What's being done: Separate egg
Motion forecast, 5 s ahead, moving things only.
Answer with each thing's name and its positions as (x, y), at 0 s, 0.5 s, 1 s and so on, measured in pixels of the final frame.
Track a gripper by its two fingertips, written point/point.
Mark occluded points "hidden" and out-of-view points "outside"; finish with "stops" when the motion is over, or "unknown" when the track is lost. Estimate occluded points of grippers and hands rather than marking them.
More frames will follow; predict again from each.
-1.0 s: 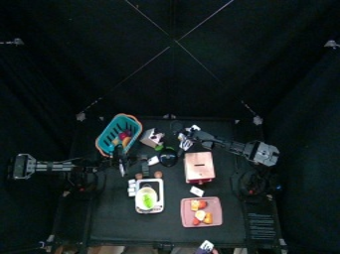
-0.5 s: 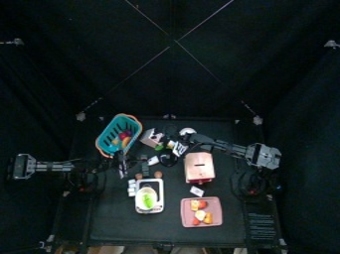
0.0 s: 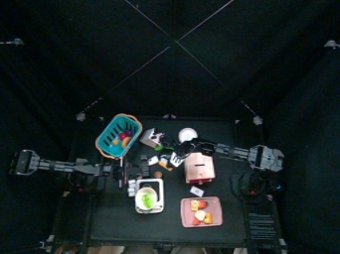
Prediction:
small orange and white box: (166, 164) (165, 173) (164, 176) (164, 177) (163, 175) (163, 174) (163, 172) (162, 174) stops
robot's left gripper: (144, 168)/(143, 180) (153, 177)/(151, 188) (159, 176)/(158, 186) (161, 175)/(160, 185) (161, 176)/(160, 184) (160, 174)/(159, 182) (159, 171)/(159, 180) (156, 166)/(156, 176) (155, 171)/(154, 181) stops
robot's right gripper: (166, 169)/(169, 163) (166, 175)/(168, 170) (166, 179)/(168, 173) (166, 179)/(168, 174) (166, 180)/(168, 174) (169, 173)/(171, 165) (172, 171)/(174, 161) (175, 175)/(177, 163) (175, 177)/(176, 164) (173, 184)/(172, 170) (167, 183)/(167, 169)

